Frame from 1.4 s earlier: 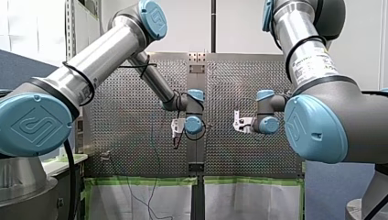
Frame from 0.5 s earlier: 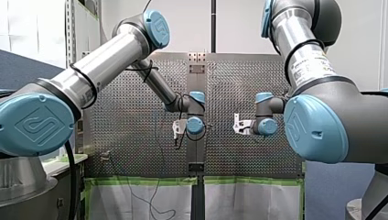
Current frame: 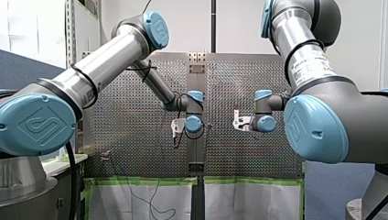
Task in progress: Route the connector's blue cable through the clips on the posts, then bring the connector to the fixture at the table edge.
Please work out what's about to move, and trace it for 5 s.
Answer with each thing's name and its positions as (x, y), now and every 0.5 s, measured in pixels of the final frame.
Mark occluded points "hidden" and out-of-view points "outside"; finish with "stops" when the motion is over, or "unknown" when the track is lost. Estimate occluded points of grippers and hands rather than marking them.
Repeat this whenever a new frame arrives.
robot's left gripper: (197, 126) (198, 125) (198, 123) (196, 127) (196, 125) (197, 128) (198, 131) (200, 128) (200, 135) (198, 129) (204, 125)
robot's right gripper: (245, 123) (245, 123) (242, 123) (239, 123) (239, 122) (239, 123) (239, 124) stops

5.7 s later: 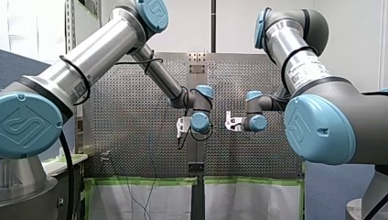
thin blue cable: (155, 153) (154, 153) (154, 153) (154, 153) (154, 152) (153, 152) (153, 151) (153, 150) (154, 148) (156, 147) (159, 145)
robot's left gripper: (205, 128) (205, 128) (208, 127) (208, 127) (206, 122) (199, 116) (195, 110) (190, 101) (183, 96) (178, 102) (171, 115)
robot's right gripper: (236, 125) (236, 125) (236, 125) (236, 125) (236, 126) (237, 126) (237, 127) (239, 128) (243, 127) (245, 117) (248, 103)

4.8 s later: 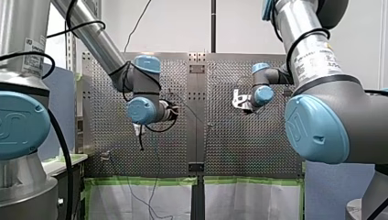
thin blue cable: (157, 146) (163, 143) (164, 139) (167, 138) (169, 137) (171, 136) (173, 137) stops
robot's left gripper: (174, 111) (166, 121) (159, 130) (159, 130) (158, 130) (158, 129) (159, 127) (162, 124) (165, 124) stops
robot's right gripper: (247, 109) (253, 94) (264, 82) (281, 70) (292, 67) (293, 77) (290, 87) (294, 91) (295, 95) (290, 92) (289, 93)

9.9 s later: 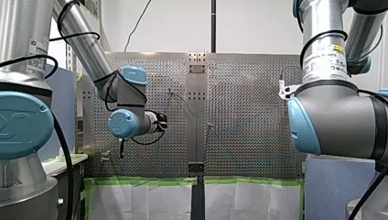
robot's right gripper: (287, 92) (287, 93) (288, 93) (288, 92) (287, 92) (285, 92) (284, 92) (283, 93) (282, 93) (279, 93) (277, 98)

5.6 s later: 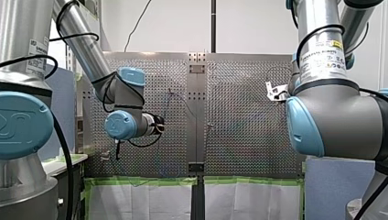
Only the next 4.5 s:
robot's left gripper: (161, 125) (161, 125) (163, 120) (166, 116) (159, 119) (151, 121) (147, 122) stops
robot's right gripper: (278, 97) (272, 97) (259, 94) (249, 95) (239, 96) (228, 105) (220, 110) (212, 111) stops

